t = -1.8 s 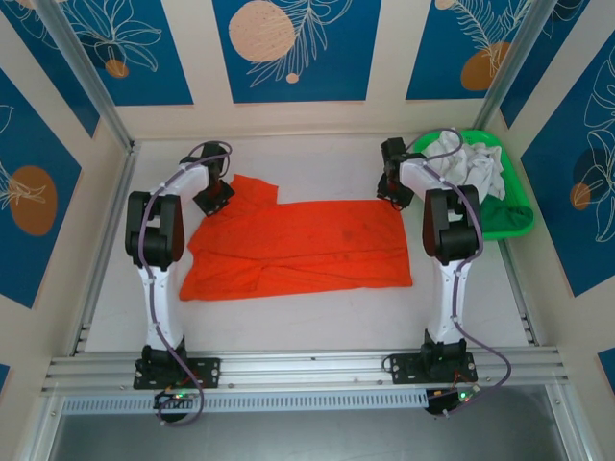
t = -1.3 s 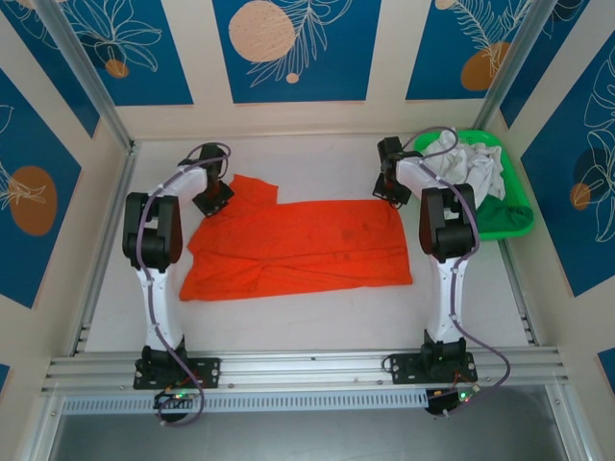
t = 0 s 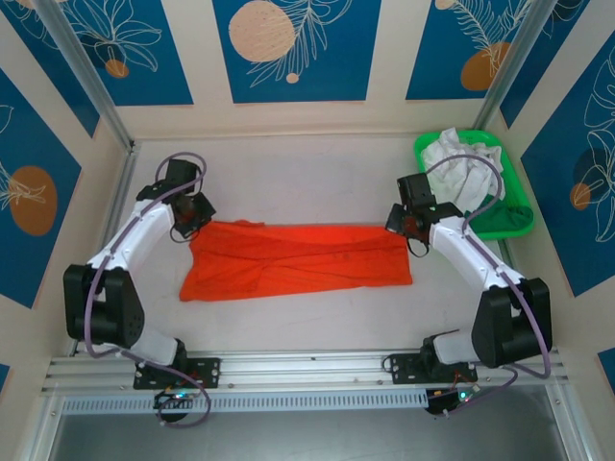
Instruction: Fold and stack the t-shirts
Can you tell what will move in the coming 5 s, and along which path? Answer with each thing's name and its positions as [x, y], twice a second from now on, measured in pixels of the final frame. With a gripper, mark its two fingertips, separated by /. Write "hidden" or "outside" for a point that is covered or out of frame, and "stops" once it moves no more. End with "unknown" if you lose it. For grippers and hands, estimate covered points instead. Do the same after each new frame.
orange t-shirt: [292, 258] [290, 265] [290, 270] [290, 270] [286, 275] [285, 277] [288, 275] [290, 274] [295, 270] [296, 269] [285, 274]
robot's left gripper: [204, 220]/[204, 220] [197, 238]/[197, 238] [196, 256]/[196, 256] [196, 253]/[196, 253] [193, 274]/[193, 274] [194, 299]/[194, 299] [195, 303]/[195, 303] [195, 303]/[195, 303] [197, 296]/[197, 296] stops
robot's right gripper: [401, 223]/[402, 224] [406, 236]/[407, 237] [406, 249]/[407, 249] [405, 257]/[406, 257] [400, 260]/[401, 260] [398, 259]/[399, 259] [397, 246]/[398, 246] [398, 259]/[399, 259] [391, 202]/[391, 202] [396, 224]/[396, 224] [402, 261]/[403, 261]

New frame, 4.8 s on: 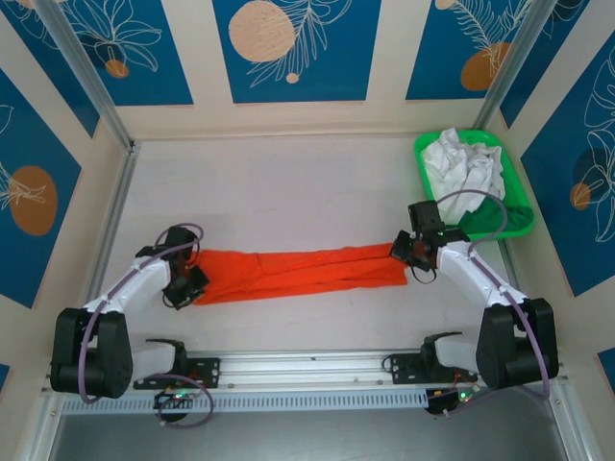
orange t-shirt: [285, 274] [285, 274] [285, 274] [290, 250] [281, 238] [270, 239] [268, 240] [267, 240] [277, 239] [307, 237] [308, 237]
robot's left gripper: [197, 296]/[197, 296] [189, 300]/[201, 291] [203, 277]/[208, 273] [216, 233]/[221, 230] [226, 185]/[234, 180] [228, 181]/[238, 175] [203, 168]/[231, 153] [185, 234]/[218, 221] [197, 243]/[231, 234] [236, 248]/[268, 246] [238, 249]/[268, 242]
robot's right gripper: [401, 253]/[401, 253] [393, 252]/[413, 263] [357, 245]/[372, 249] [356, 252]/[369, 257] [328, 272]/[341, 275] [288, 281]/[303, 280] [287, 217]/[305, 217] [242, 188]/[256, 189] [257, 189]/[272, 193] [304, 181]/[324, 189] [321, 200]/[345, 195]

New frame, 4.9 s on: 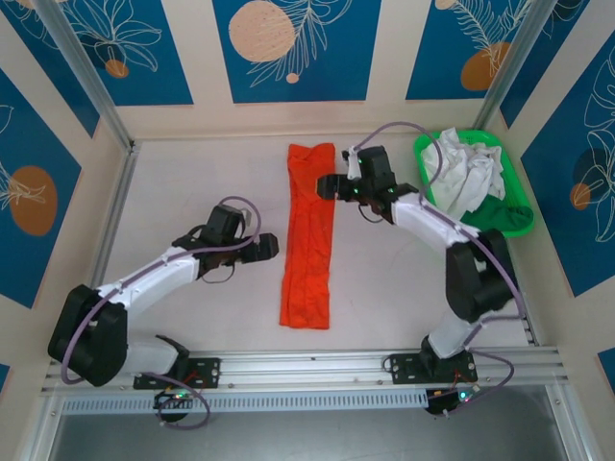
orange t-shirt: [308, 237] [308, 237] [308, 237] [308, 236] [309, 233] [310, 227] [310, 220] [310, 216] [310, 211] stops
robot's left gripper: [244, 251]/[273, 246] [230, 238]/[256, 229] [226, 241]/[251, 231] [225, 243]/[250, 232] [228, 242]/[252, 231] [227, 243]/[251, 232] [228, 242]/[251, 231] [228, 242]/[252, 231] [229, 243]/[252, 232] [239, 240]/[263, 231] [289, 223]/[305, 222]
robot's right gripper: [320, 185]/[343, 184] [299, 292]/[307, 266] [301, 332]/[302, 314] [301, 316]/[301, 313] [307, 321]/[307, 320] [307, 265]/[307, 263] [309, 234]/[309, 233] [311, 228]/[311, 227] [312, 226]/[312, 225] [312, 213]/[324, 191] [335, 220]/[351, 217]

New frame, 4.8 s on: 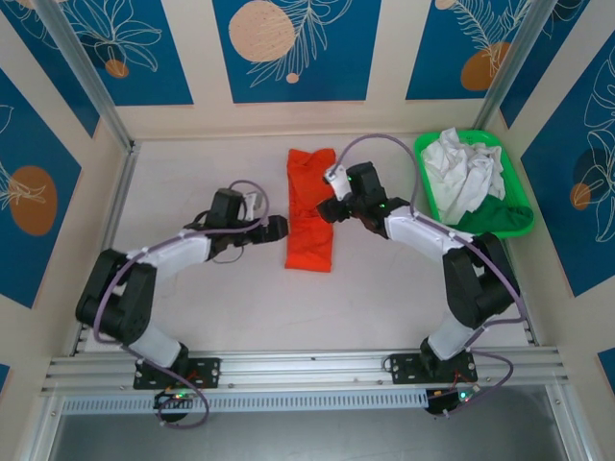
orange t-shirt: [310, 210] [310, 210] [308, 214] [302, 239] [300, 253] [300, 253] [300, 253] [300, 253] [300, 253] [301, 254] [306, 256]
robot's left gripper: [263, 233]/[287, 228] [298, 220]/[309, 219] [296, 224]/[306, 222] [289, 250]/[301, 247] [271, 262]/[291, 256] [236, 242]/[259, 233] [243, 243]/[264, 234] [243, 245]/[265, 235] [243, 246]/[265, 236] [244, 246]/[265, 237] [270, 230]/[277, 226]
robot's right gripper: [322, 205]/[341, 191] [335, 223]/[347, 222] [322, 218]/[327, 218] [317, 244]/[320, 243] [313, 264]/[327, 258] [293, 323]/[294, 301] [302, 327]/[302, 307] [295, 324]/[294, 304] [295, 322]/[294, 304] [298, 315]/[298, 313] [310, 313]/[311, 312]

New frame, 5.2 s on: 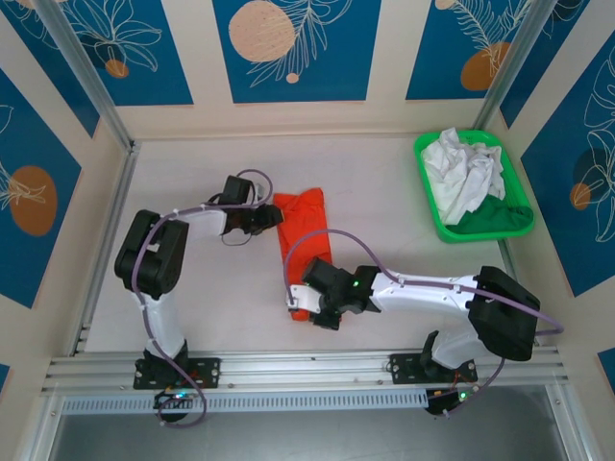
orange t-shirt: [307, 255] [307, 255] [310, 255] [311, 255] [310, 251] [307, 248] [305, 244] stops
robot's left gripper: [275, 224]/[283, 220] [278, 222]/[287, 218] [285, 220]/[286, 220] [290, 229]/[290, 229] [284, 240]/[284, 240] [283, 238]/[283, 238] [283, 238]/[283, 238] [283, 238]/[283, 238] [277, 240]/[281, 237] [247, 242]/[262, 236] [274, 207]/[286, 207]
robot's right gripper: [313, 314]/[313, 313] [313, 313]/[313, 311] [312, 312]/[312, 310] [312, 310]/[312, 308] [319, 266]/[319, 265] [303, 234]/[303, 233] [299, 214]/[299, 213] [295, 214]/[295, 209] [297, 214]/[301, 196] [299, 210]/[312, 195] [307, 212]/[322, 203]

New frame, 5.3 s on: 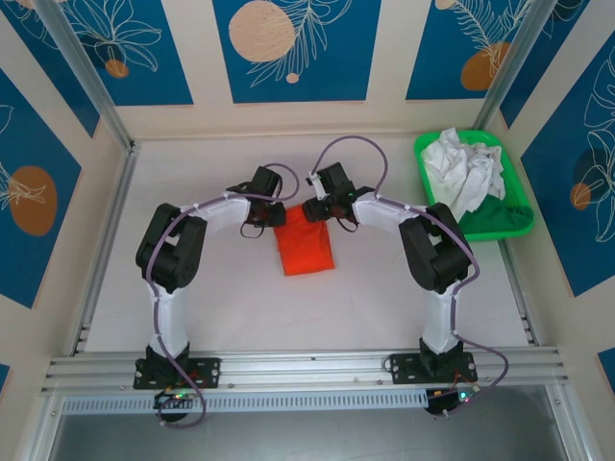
orange t-shirt: [305, 240] [306, 239] [307, 239] [307, 239] [307, 239] [299, 239] [257, 235] [206, 227] [161, 222] [141, 223] [141, 223]
robot's left gripper: [274, 220]/[281, 220] [274, 217]/[282, 217] [269, 207]/[292, 207] [302, 205]/[329, 210] [317, 233]/[333, 238] [314, 236]/[323, 241] [259, 230]/[268, 238] [209, 218]/[219, 227] [162, 218]/[175, 224] [144, 216]/[168, 222] [183, 203]/[217, 209]
robot's right gripper: [309, 210]/[325, 203] [317, 211]/[332, 207] [335, 211]/[356, 211] [375, 240]/[397, 241] [364, 254]/[384, 250] [355, 258]/[374, 252] [351, 254]/[370, 249] [336, 237]/[354, 230] [312, 237]/[329, 228] [294, 240]/[310, 230] [320, 227]/[340, 219]

